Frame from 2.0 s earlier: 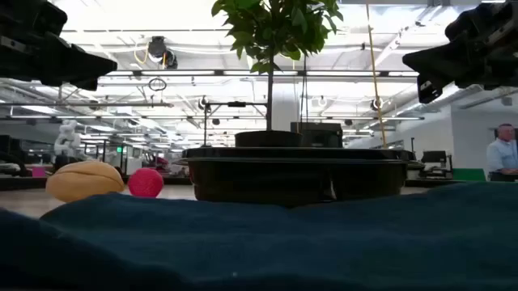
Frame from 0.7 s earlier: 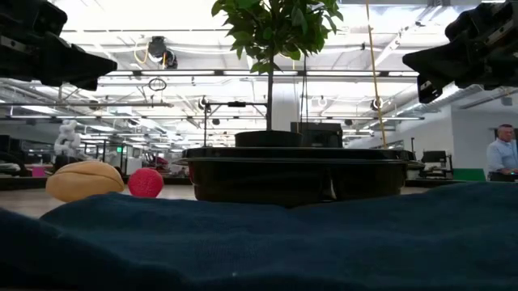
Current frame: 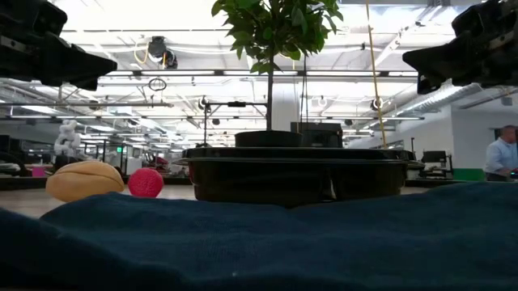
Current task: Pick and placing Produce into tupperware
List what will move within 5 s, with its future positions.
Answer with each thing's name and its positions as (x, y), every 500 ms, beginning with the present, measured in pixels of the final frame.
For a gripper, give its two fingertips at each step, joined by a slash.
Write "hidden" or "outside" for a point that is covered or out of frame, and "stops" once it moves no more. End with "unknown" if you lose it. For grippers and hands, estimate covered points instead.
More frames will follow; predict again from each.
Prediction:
robot's left gripper: (115, 66)/(113, 65) (115, 66)/(113, 65) (115, 66)/(113, 65) (115, 66)/(113, 65) (115, 66)/(113, 65) (116, 40)/(113, 37) (122, 29)/(121, 28) (146, 17)/(146, 17) (130, 56)/(130, 56) (115, 111)/(115, 111) (114, 128)/(110, 125)

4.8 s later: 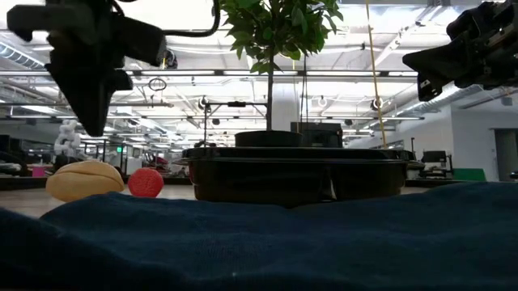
tan bread roll: (85, 182) (85, 182) (85, 182) (85, 182) (85, 182) (81, 177) (97, 149) (130, 101) (157, 41) (172, 27) (212, 42)
robot's left gripper: (100, 138)/(98, 137) (113, 129)/(100, 113) (129, 144)/(105, 118) (110, 193)/(73, 193) (107, 207)/(68, 217) (99, 207)/(79, 212) (118, 175)/(94, 174) (145, 122)/(128, 118) (165, 60)/(157, 55) (180, 49)/(174, 42) (215, 62)/(213, 54)

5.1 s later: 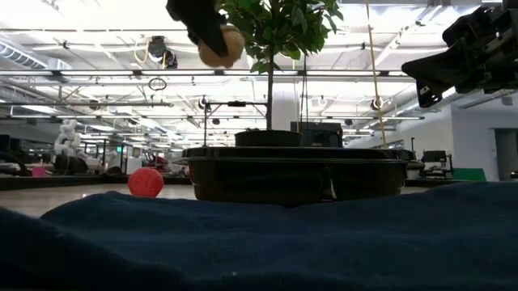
tan bread roll: (221, 46) (250, 102) (270, 147) (276, 156) (275, 159) (275, 159) (276, 159) (274, 162) (273, 164) hidden hidden
robot's left gripper: (232, 66)/(229, 57) (278, 116)/(274, 113) (280, 162)/(272, 166) (290, 172)/(282, 177) (286, 176)/(278, 181) (284, 177)/(277, 182) (282, 178)/(279, 181) (281, 181)/(279, 184) (280, 183)/(277, 186) (280, 183)/(275, 187) (280, 166)/(271, 168)

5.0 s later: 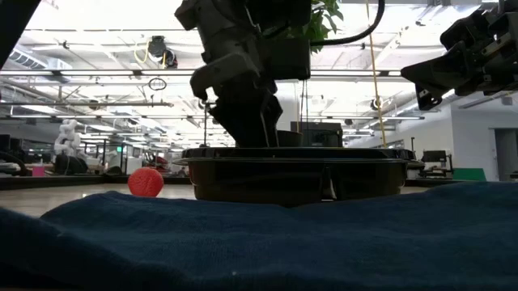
robot's left gripper: (280, 166)/(271, 168) (280, 158)/(276, 160) (267, 157)/(266, 157) (245, 72)/(245, 72) (209, 75)/(209, 75) (162, 53)/(162, 53) (137, 47)/(137, 47) (132, 78)/(132, 78) stops
robot's right gripper: (403, 73)/(403, 73) (403, 73)/(403, 73) (403, 73)/(403, 73) (403, 73)/(403, 73) (403, 72)/(403, 72) (403, 72)/(403, 72) (403, 72)/(403, 72) (403, 67)/(403, 67) (403, 67)/(403, 67) (403, 61)/(403, 61) (403, 50)/(403, 50)

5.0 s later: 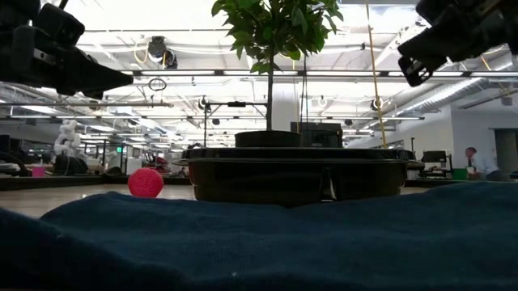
robot's right gripper: (403, 50)/(403, 50) (418, 68)/(418, 68) (433, 109)/(433, 109) (446, 111)/(439, 118) (463, 132)/(441, 147) (457, 165)/(442, 176) (450, 177)/(439, 187) (458, 191)/(441, 196) (472, 195)/(449, 198) (488, 199)/(454, 198) (473, 199)/(454, 197)

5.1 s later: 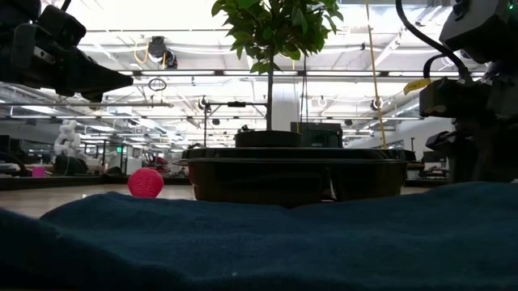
small red fruit: hidden hidden hidden (415, 68) (412, 64) (386, 76) (350, 105) hidden hidden hidden hidden
robot's right gripper: (471, 199)/(455, 197) (471, 187)/(458, 187) (447, 129)/(435, 131) (424, 72)/(412, 77) (421, 67)/(410, 72) (391, 76)/(384, 79) (353, 99)/(347, 101) (344, 146)/(337, 146) (343, 173)/(336, 172) stops

